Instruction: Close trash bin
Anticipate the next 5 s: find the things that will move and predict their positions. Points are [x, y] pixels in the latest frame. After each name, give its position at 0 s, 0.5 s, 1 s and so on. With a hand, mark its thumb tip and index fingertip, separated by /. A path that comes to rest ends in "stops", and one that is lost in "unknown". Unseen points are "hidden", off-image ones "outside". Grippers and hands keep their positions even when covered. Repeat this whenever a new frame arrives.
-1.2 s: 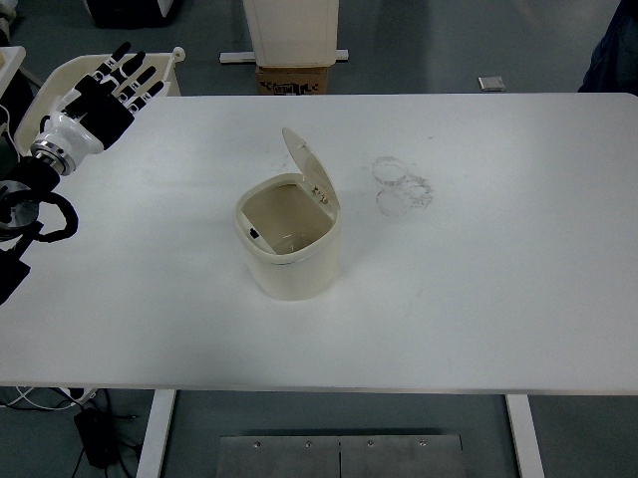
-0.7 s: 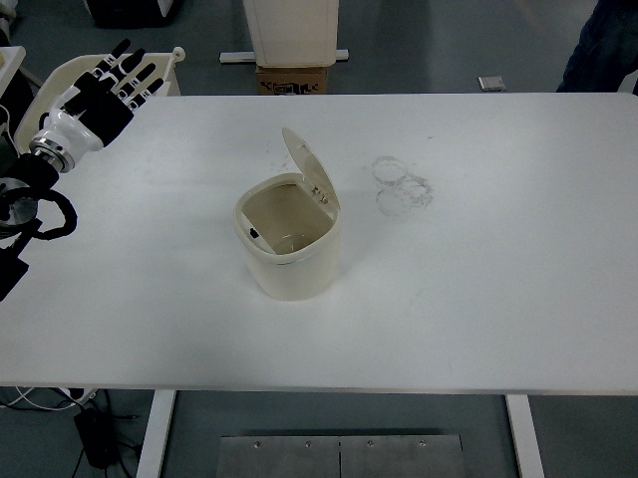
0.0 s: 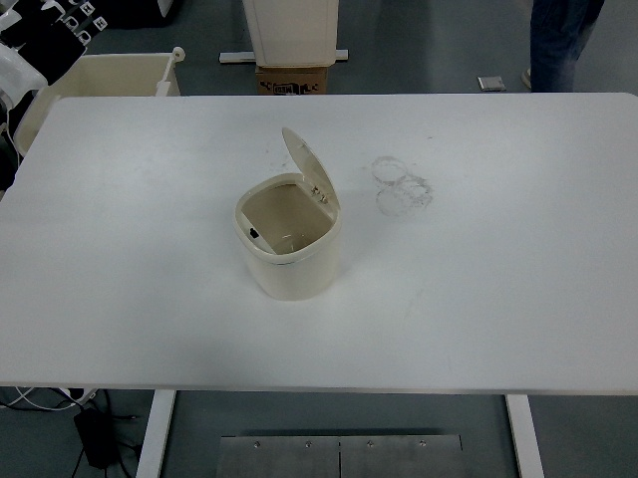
cream trash bin lid: [311, 169] [311, 169] [311, 169] [311, 169] [310, 170] [306, 173] [297, 186] [288, 205] [286, 212] stops
black and white robot hand: [58, 12]/[68, 0] outside outside [316, 146]/[358, 59] [307, 196]/[367, 115] [279, 211]/[347, 131] [257, 235]/[327, 155] [243, 265]/[312, 190] [241, 278]/[309, 204] stops

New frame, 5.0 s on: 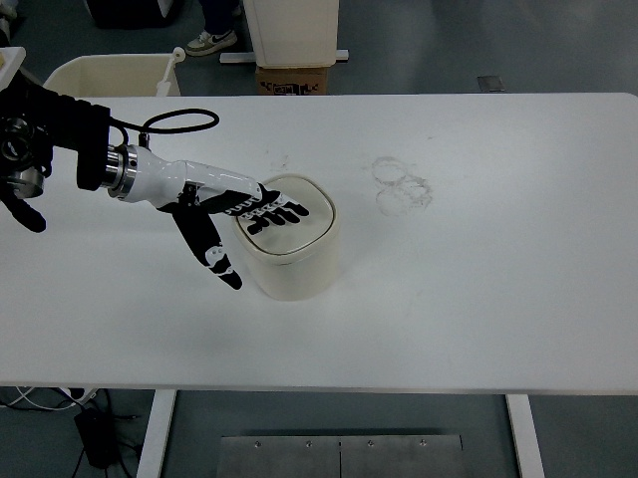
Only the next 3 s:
black and white robot hand: [239, 288]/[308, 214] [251, 176]/[314, 87] [236, 61]/[249, 11] outside [73, 32]/[76, 0] [95, 70]/[112, 30] [109, 94]/[123, 57]

